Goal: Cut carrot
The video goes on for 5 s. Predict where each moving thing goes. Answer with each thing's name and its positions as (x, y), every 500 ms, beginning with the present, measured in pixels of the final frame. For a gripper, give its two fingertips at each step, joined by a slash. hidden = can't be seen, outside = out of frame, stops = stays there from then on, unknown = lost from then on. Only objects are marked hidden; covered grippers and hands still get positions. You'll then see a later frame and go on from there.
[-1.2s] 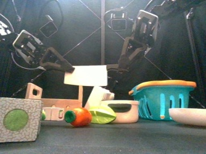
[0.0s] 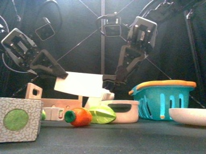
toy cleaver with black handle: (86, 84) (86, 92) (87, 94) (87, 94) (87, 94) (86, 94) (86, 98) (85, 103) (84, 104) (84, 105) (83, 106)
robot's left gripper: (62, 70)/(58, 66) (60, 80)/(55, 76) (59, 85)/(55, 81) (60, 83)/(56, 79) (61, 81)/(56, 77) (61, 81)/(56, 77) (59, 86)/(55, 83) (58, 92)/(54, 89) stops
robot's right gripper: (120, 74)/(120, 77) (120, 79)/(120, 82) (120, 81)/(120, 84) (119, 81)/(119, 84) (119, 81)/(119, 83) (120, 81)/(119, 83) (119, 84)/(119, 86) (118, 90)/(118, 91) (118, 91)/(118, 92) (117, 92)/(117, 94) (116, 94)/(116, 95)

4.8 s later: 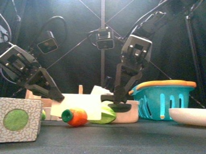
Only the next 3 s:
toy cleaver with black handle: (83, 106) (83, 106) (82, 107) (81, 110) (81, 102) (82, 85) (82, 83)
toy carrot half with green stem: (75, 117) (74, 117) (73, 117) (59, 118) (69, 118) (90, 119) (84, 120)
orange toy carrot tip half: hidden hidden hidden hidden (54, 116) (69, 117) (73, 117)
robot's left gripper: (58, 93)/(54, 90) (58, 93)/(54, 90) (58, 93)/(54, 90) (57, 96)/(53, 93) (60, 83)/(56, 80) (63, 63)/(59, 58) (64, 61)/(59, 56)
robot's right gripper: (116, 93)/(116, 94) (116, 95)/(116, 96) (116, 96)/(116, 97) (113, 97)/(114, 98) (112, 93)/(112, 95) (111, 80)/(111, 82) (111, 79)/(111, 81)

